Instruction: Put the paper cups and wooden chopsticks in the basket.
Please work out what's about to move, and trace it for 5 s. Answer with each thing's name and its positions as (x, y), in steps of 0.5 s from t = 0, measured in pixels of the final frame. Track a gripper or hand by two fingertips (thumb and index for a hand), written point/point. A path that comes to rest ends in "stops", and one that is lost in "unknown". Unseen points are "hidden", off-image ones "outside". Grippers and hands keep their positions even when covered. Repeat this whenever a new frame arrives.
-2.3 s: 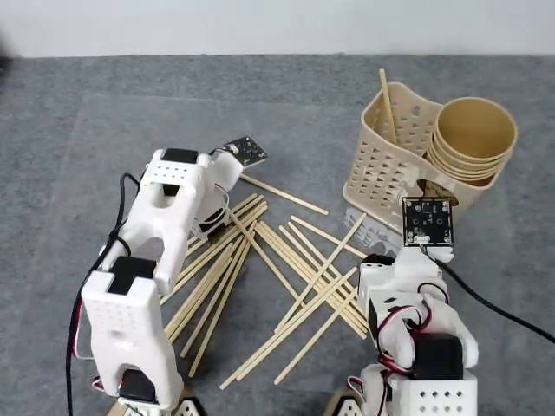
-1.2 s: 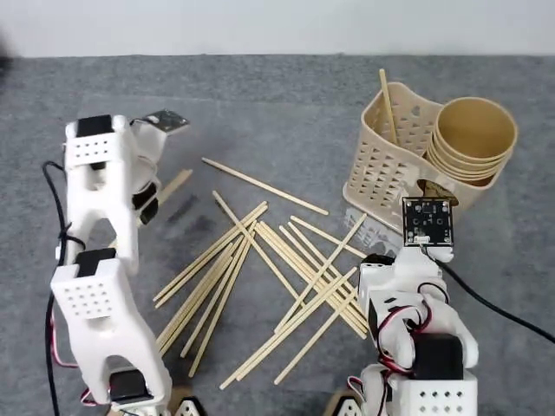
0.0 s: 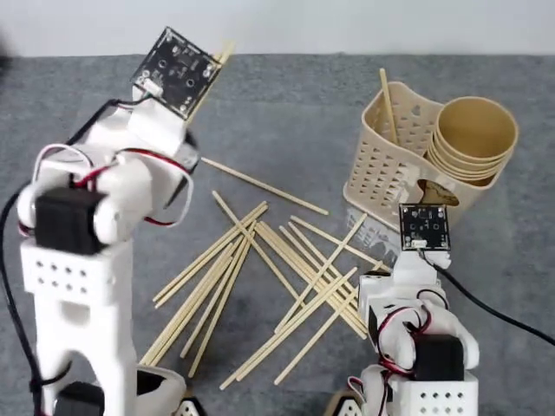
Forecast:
wooden chopstick: (185, 116) (271, 77) (317, 52) (367, 42) (382, 56) (370, 70) stops
wooden chopstick: (189, 118) (276, 79) (323, 52) (372, 42) (421, 42) (458, 70) stops
left gripper: (181, 113)/(190, 118) (277, 62)/(288, 68) (316, 15)/(333, 20) (366, 16)/(381, 22) (395, 38)/(401, 41) (375, 43)/(388, 47) (217, 48)/(236, 50) (162, 122)/(178, 125) (107, 197)/(120, 199) (85, 244)/(95, 246) (94, 263)/(103, 265)
right gripper: (373, 275)/(387, 275) (373, 275)/(387, 275) (373, 275)/(387, 275) (373, 275)/(387, 275) (373, 275)/(387, 275) (373, 275)/(387, 275) (371, 276)/(385, 276) (357, 274)/(370, 271) (342, 273)/(355, 267) (309, 275)/(324, 266) (287, 264)/(304, 252)

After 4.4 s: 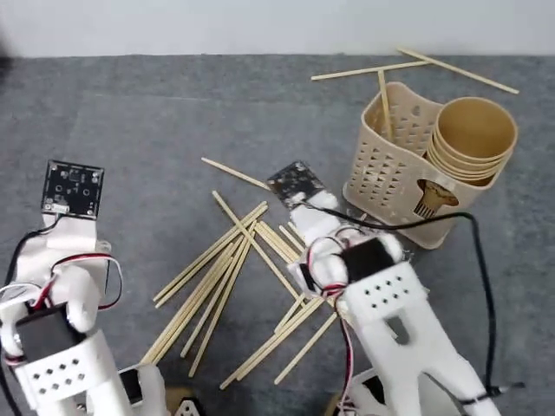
wooden chopstick: (370, 70) (370, 70) (370, 70) (370, 70) (370, 70) (370, 70) (370, 70) (370, 70) (373, 69) (386, 69) (245, 83)
wooden chopstick: (458, 70) (458, 70) (458, 70) (458, 70) (458, 70) (458, 70) (458, 70) (458, 70) (439, 60) (399, 62) (249, 80)
wooden chopstick: (314, 274) (314, 274) (314, 274) (314, 274) (314, 274) (314, 274) (311, 273) (303, 271) (313, 218) (371, 95) (436, 30)
wooden chopstick: (310, 282) (310, 282) (310, 282) (310, 282) (310, 282) (308, 283) (303, 290) (300, 295) (299, 297) stops
wooden chopstick: (312, 278) (312, 278) (312, 278) (312, 278) (312, 278) (311, 279) (307, 286) (303, 292) stops
wooden chopstick: (320, 273) (320, 273) (320, 273) (320, 273) (320, 273) (321, 275) (329, 287) (358, 315) (350, 311) (336, 295) (338, 296)
wooden chopstick: (341, 276) (341, 276) (341, 276) (341, 276) (341, 276) (342, 276) (345, 273) (351, 269) stops
wooden chopstick: (279, 334) (279, 334) (279, 334) (279, 334) (279, 334) (279, 334) (283, 340) (302, 370) (312, 379) (317, 380) (317, 380)
wooden chopstick: (297, 324) (297, 324) (297, 324) (297, 324) (297, 324) (297, 324) (301, 331) (320, 366) (328, 377) stops
wooden chopstick: (329, 322) (329, 322) (329, 322) (329, 322) (329, 322) (328, 323) (334, 332) (366, 365) (373, 371) stops
left gripper: (83, 240)/(94, 242) (92, 259)/(101, 261) (99, 274)/(108, 276) stops
right gripper: (314, 277)/(328, 269) (291, 267)/(308, 255) (276, 260)/(297, 245) (280, 261)/(300, 245) (282, 262)/(302, 247) (281, 258)/(296, 246) (280, 254)/(289, 246) (275, 248)/(284, 240) (298, 199)/(308, 194) (362, 65)/(376, 63) (423, 2)/(439, 0)
human hand: outside outside outside outside outside outside (76, 69)/(78, 52) (289, 32)/(292, 17) (368, 54)/(380, 40) (349, 79)/(357, 66) (201, 95)/(212, 83)

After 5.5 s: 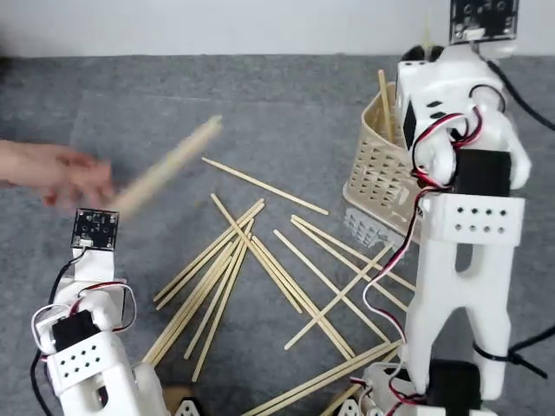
wooden chopstick: (160, 176) (218, 207) (275, 239) (306, 265) (320, 280) stops
wooden chopstick: (158, 171) (240, 220) (322, 269) (339, 279) (339, 279) (337, 278) (332, 276) (328, 275) stops
wooden chopstick: (422, 74) (410, 95) (399, 117) (396, 121) stops
wooden chopstick: (338, 296) (341, 299) (343, 302) (343, 302) (343, 302) (347, 301) (357, 297) (366, 295) (372, 296) stops
right gripper: (415, 49)/(438, 48) (387, 136)/(411, 133) (359, 223)/(384, 219) (338, 262)/(363, 257) (325, 280)/(349, 276) (322, 280)/(345, 277) (322, 275)/(338, 273) (321, 271)/(333, 269) (316, 267)/(333, 264) (313, 270)/(334, 267) (314, 270)/(328, 268)

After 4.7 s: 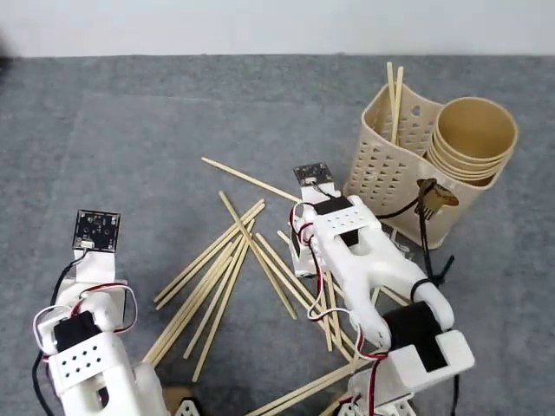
wooden chopstick: (320, 277) (317, 275) (314, 258) (325, 207) (372, 114) (406, 43) (397, 72) (397, 103) (394, 116) stops
wooden chopstick: (328, 276) (322, 273) (319, 256) (330, 205) (377, 113) (411, 44) (396, 77) (390, 109) (389, 114) stops
right gripper: (312, 274)/(334, 270) (314, 267)/(325, 265) (312, 256)/(323, 254) (324, 214)/(337, 212) (369, 105)/(386, 105) (401, 29)/(420, 29) (388, 69)/(410, 68) (377, 125)/(404, 123) (341, 232)/(365, 225) (300, 312)/(320, 298) (293, 313)/(314, 297)

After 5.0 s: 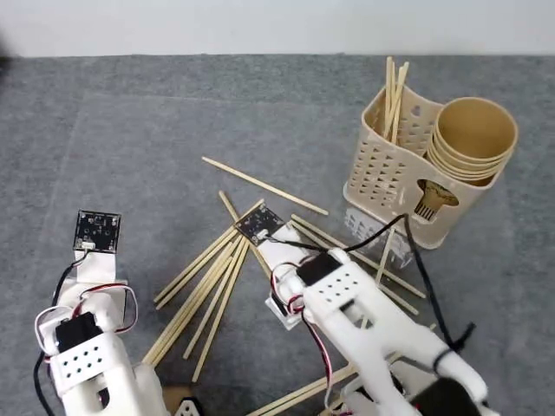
wooden chopstick: (300, 300) (300, 300) (298, 300) (297, 301) (295, 305) (286, 320) (286, 320) (286, 320) (284, 318) (280, 321) (290, 282)
wooden chopstick: (307, 293) (305, 295) (299, 302) (295, 304) (295, 300) (290, 307) (290, 307) (290, 307) (286, 309) (282, 317) (293, 279)
wooden chopstick: (258, 255) (256, 253) (254, 253) (251, 253) (252, 248) (266, 245) stops
wooden chopstick: (373, 296) (373, 296) (373, 296) (375, 295) (377, 296) (369, 296) (351, 296) (340, 294) (340, 293) (350, 292) (352, 290)
wooden chopstick: (319, 380) (321, 380) (320, 381) (318, 381) (317, 382) (310, 384) (310, 384) (310, 384) (310, 384) (313, 389) (316, 392)
wooden chopstick: (334, 379) (334, 380) (334, 381) (334, 381) (334, 382) (334, 383) (334, 383) (334, 383) (334, 383) (347, 387) (356, 390)
wooden chopstick: (373, 371) (373, 371) (373, 372) (373, 374) (373, 374) (373, 375) (373, 375) (373, 375) (373, 375) (376, 380) (378, 384)
right gripper: (293, 313)/(314, 297) (295, 307)/(310, 295) (295, 305)/(305, 296) (294, 307)/(303, 298) (294, 309)/(304, 299) (293, 312)/(308, 298) (290, 314)/(306, 297) (277, 321)/(292, 302) (274, 319)/(285, 305) (273, 319)/(281, 311) (285, 281)/(293, 275)

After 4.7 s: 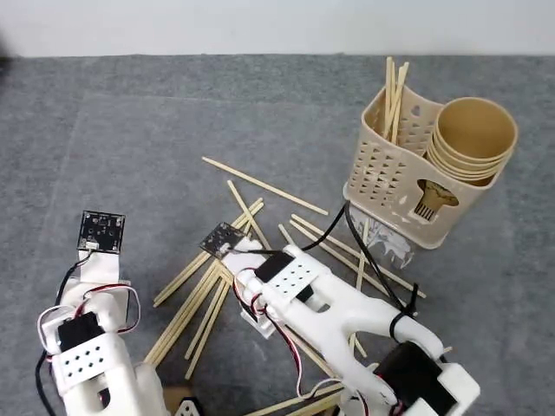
wooden chopstick: (278, 324) (298, 254) (318, 185) (353, 117) (411, 52) hidden hidden hidden (390, 117) stops
wooden chopstick: (281, 321) (301, 252) (322, 183) (357, 116) (415, 52) hidden hidden hidden (394, 122) stops
wooden chopstick: (358, 290) (348, 290) (338, 290) stops
wooden chopstick: (357, 256) (357, 256) (357, 256) (357, 256) (357, 256) (357, 256) (357, 256) (357, 256) (357, 256) (357, 256) (341, 265)
wooden chopstick: (352, 268) (352, 268) (352, 268) (352, 268) (352, 268) (352, 268) (352, 268) (352, 268) (352, 268) (352, 268) (342, 275)
right gripper: (272, 321)/(279, 314) (293, 254)/(303, 249) (314, 187)/(326, 184) (350, 115)/(364, 114) (408, 36)/(423, 36) (390, 89)/(409, 89) (371, 143)/(394, 141) (349, 207)/(374, 202) (327, 263)/(353, 255) (323, 266)/(350, 254) (327, 267)/(343, 258)

